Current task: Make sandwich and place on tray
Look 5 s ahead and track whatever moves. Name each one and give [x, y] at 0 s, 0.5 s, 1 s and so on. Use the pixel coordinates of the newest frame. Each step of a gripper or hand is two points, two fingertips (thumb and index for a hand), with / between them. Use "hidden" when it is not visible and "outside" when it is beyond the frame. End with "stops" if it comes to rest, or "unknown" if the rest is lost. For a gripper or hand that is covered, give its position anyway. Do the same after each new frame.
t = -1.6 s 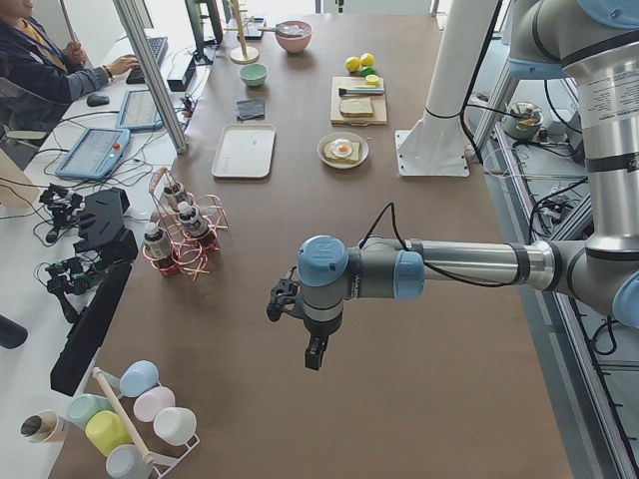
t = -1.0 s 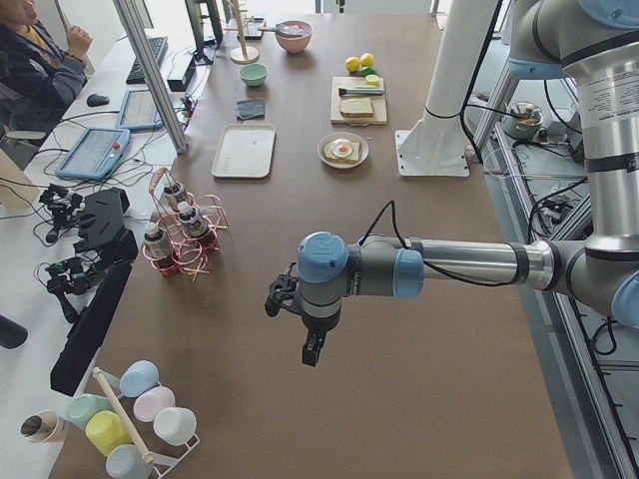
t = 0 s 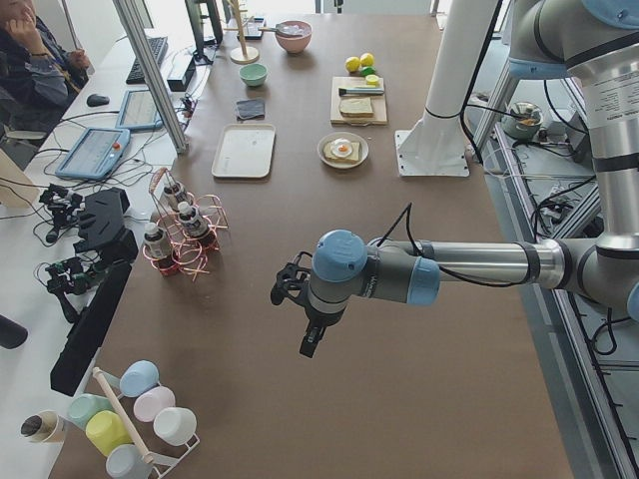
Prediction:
robot's left gripper: [311, 348]/[326, 315] [319, 342]/[332, 308] [320, 337]/[332, 305] [319, 337]/[327, 302] [318, 335]/[323, 300] [317, 333]/[321, 297] stops
robot's right gripper: [340, 16]/[337, 10] [339, 20]/[335, 16] [335, 41]/[333, 36] [339, 70]/[339, 65] [349, 85]/[346, 80] [354, 95]/[352, 89] [355, 102]/[353, 96] [355, 103]/[354, 102] stops

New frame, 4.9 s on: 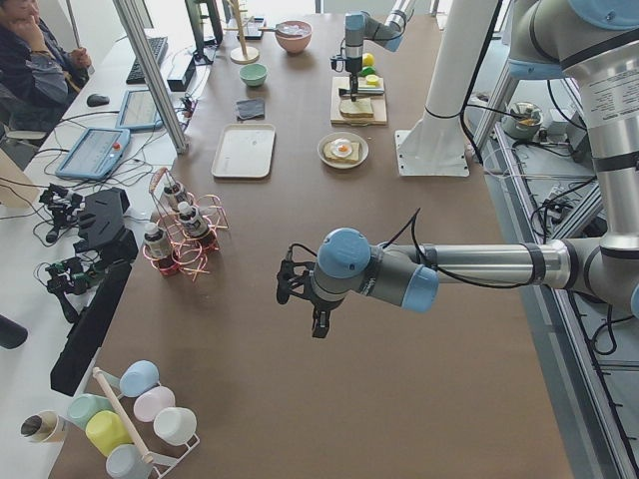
plain bread slice: [356, 107] [354, 104] [351, 102] [343, 103] [342, 110] [342, 120] [343, 129] [343, 139] [343, 146] stops
hand on the left: [19, 23]/[30, 16] [27, 25]/[35, 17] [34, 28]/[41, 18] [15, 15]/[15, 7] [8, 13]/[5, 4] stops
robot's right gripper: [354, 104]/[353, 101] [353, 103]/[353, 103] [349, 96]/[349, 96] [341, 93]/[341, 93] [339, 101]/[339, 101] [343, 118]/[343, 118] [343, 129]/[343, 128] [342, 136]/[342, 136] stops

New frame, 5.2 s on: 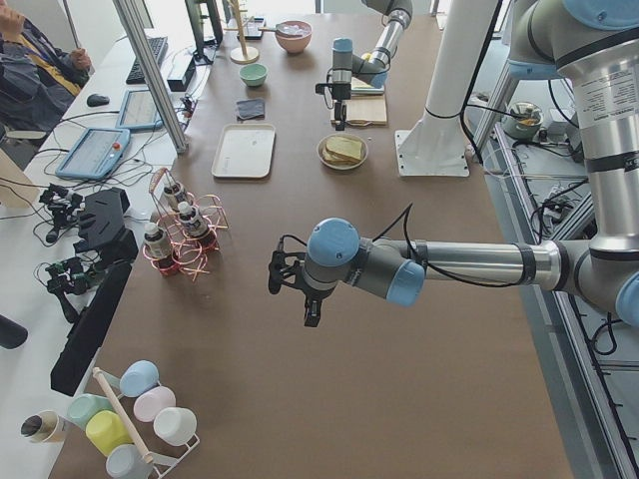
hand on the left: [7, 16]/[2, 8] [7, 16]/[2, 8] [6, 16]/[2, 8] [4, 16]/[1, 8] [18, 22]/[18, 16] [51, 34]/[55, 32] [71, 43]/[78, 43] stops
hand on the right: [79, 50]/[85, 53] [79, 50]/[85, 53] [79, 50]/[85, 53] [79, 51]/[86, 54] [79, 54]/[86, 57] [80, 61]/[87, 64] stops
robot's left gripper: [309, 318]/[312, 284] [304, 265]/[305, 235] [318, 216]/[316, 191] [332, 192]/[330, 169] [336, 180]/[335, 162] [336, 178]/[336, 163] [337, 176]/[337, 161] [343, 173]/[342, 159] [341, 175]/[340, 163] [342, 175]/[342, 165] [344, 173]/[344, 168]
robot's right gripper: [339, 135]/[342, 134] [327, 112]/[332, 112] [321, 90]/[325, 89] [326, 67]/[329, 66] [337, 54]/[337, 51] [344, 46]/[343, 42] [337, 35]/[335, 29] [335, 26]/[331, 19] stops

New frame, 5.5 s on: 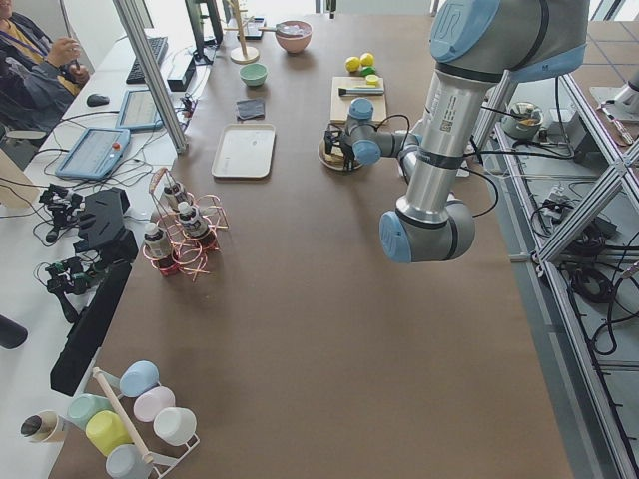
plain bread slice: [343, 149] [332, 143] [320, 138] [308, 133] [273, 134] [247, 136] [243, 141] stops
round white plate: [342, 151] [331, 146] [319, 141] [307, 136] [272, 137] [247, 139] [243, 144] stops
bread slice with fried egg: [342, 151] [331, 146] [319, 141] [307, 137] [272, 138] [246, 140] [242, 145] stops
hand on the left: [70, 40]/[78, 43] [48, 31]/[52, 31] [26, 22]/[26, 19] [5, 13]/[1, 7] [9, 11]/[4, 5] [11, 10]/[5, 3] [8, 8]/[3, 2] [7, 8]/[2, 2] [15, 10]/[14, 5] [26, 17]/[32, 14] [21, 14]/[21, 9]
robot's left gripper: [345, 173]/[345, 171] [345, 169]/[345, 168] [335, 162]/[335, 161] [311, 154]/[311, 153] [270, 151]/[270, 151] [248, 157]/[248, 156] [244, 161]/[244, 160] [246, 162]/[246, 161] [243, 165]/[243, 162] [249, 171]/[249, 158] [259, 200]/[265, 186]

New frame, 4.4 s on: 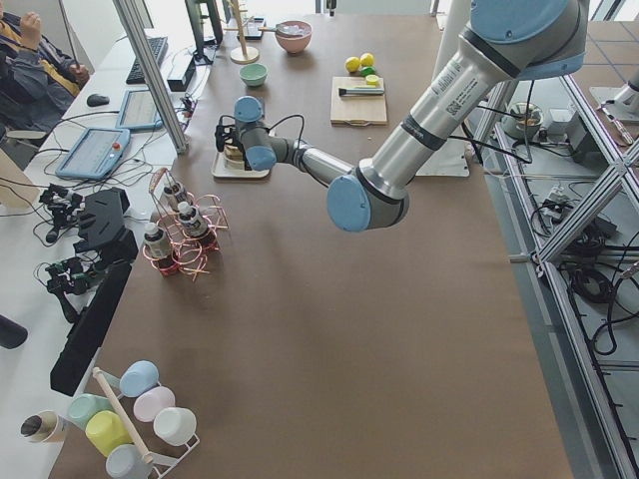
hand on the left: [27, 17]/[34, 15] [21, 14]/[23, 10] [16, 11]/[11, 5] [25, 16]/[21, 11] [42, 26]/[43, 23] [59, 36]/[65, 35] stops
robot's left gripper: [248, 170]/[247, 156] [258, 193]/[263, 179] [254, 263]/[269, 246] [281, 320]/[301, 291] [295, 321]/[312, 289] [295, 313]/[310, 281] [298, 325]/[312, 292] [308, 339]/[318, 302] [313, 341]/[319, 303] stops

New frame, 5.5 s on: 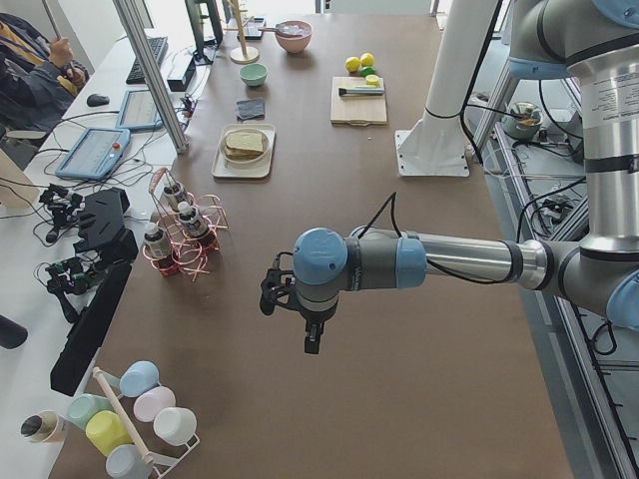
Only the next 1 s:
hand on the right: [72, 70]/[81, 72] [98, 62]/[107, 59] [125, 54]/[132, 47]

